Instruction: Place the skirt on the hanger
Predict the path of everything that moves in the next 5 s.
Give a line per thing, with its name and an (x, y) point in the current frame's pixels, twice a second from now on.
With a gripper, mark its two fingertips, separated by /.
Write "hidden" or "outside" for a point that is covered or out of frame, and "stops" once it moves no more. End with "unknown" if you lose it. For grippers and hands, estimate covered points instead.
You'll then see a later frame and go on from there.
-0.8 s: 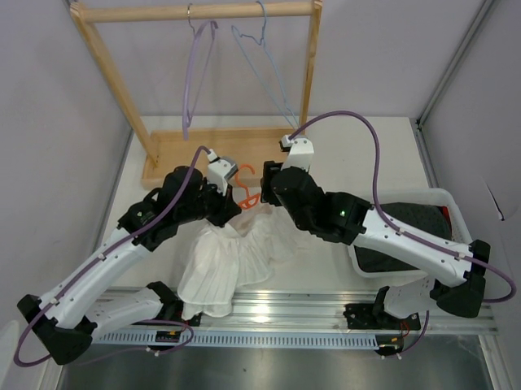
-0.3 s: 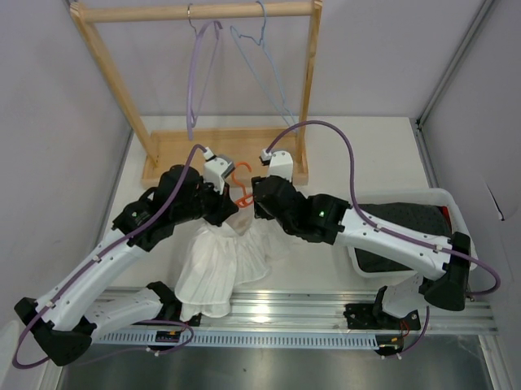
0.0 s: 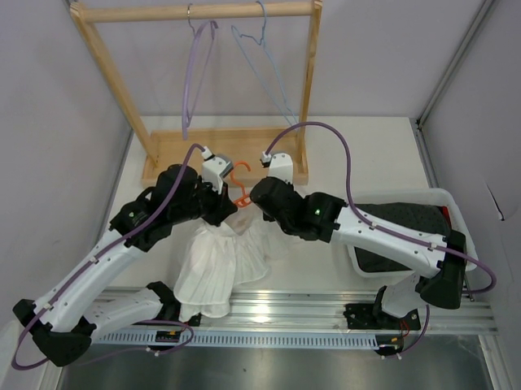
white ruffled skirt: (229, 256) (230, 252) (209, 236) (200, 229) (179, 189) (172, 148) (173, 121) (177, 110) (176, 99) (176, 91) (172, 89)
orange plastic hanger: (242, 196) (235, 193) (206, 181) (179, 174) (156, 132) (143, 90) (141, 65) (144, 54) (145, 46) (144, 38) (137, 36)
robot's left gripper: (236, 207)/(236, 207) (227, 206)/(227, 207) (201, 194)/(202, 194) (177, 187)/(177, 187) (149, 150)/(150, 150) (142, 107)/(143, 107) (138, 81)/(139, 82) (152, 75)/(153, 75) (146, 63)/(147, 63) (147, 53)/(148, 53) (143, 55)/(144, 55)
robot's right gripper: (269, 200)/(270, 200) (269, 187)/(273, 187) (257, 187)/(287, 182) (282, 167)/(313, 167) (288, 165)/(318, 165) (288, 161)/(317, 160) (286, 158)/(314, 158) (289, 154)/(315, 154) (289, 154)/(314, 154) (285, 153)/(310, 154) (284, 154)/(308, 155)

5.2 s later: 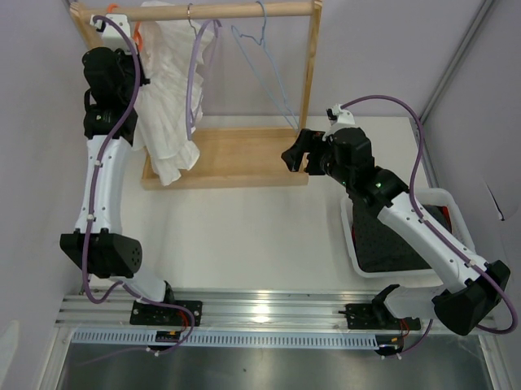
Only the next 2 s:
white ruffled skirt: (168, 91) (164, 91) (150, 109) (154, 111) (156, 110)
robot's left gripper: (135, 56)/(136, 56) (132, 57)/(133, 57) (122, 61)/(136, 59) (113, 57)/(135, 55) (122, 93)/(143, 91)
robot's right gripper: (284, 154)/(308, 155) (285, 158)/(309, 158) (289, 158)/(313, 159) (291, 159)/(316, 161) (305, 168)/(332, 170)

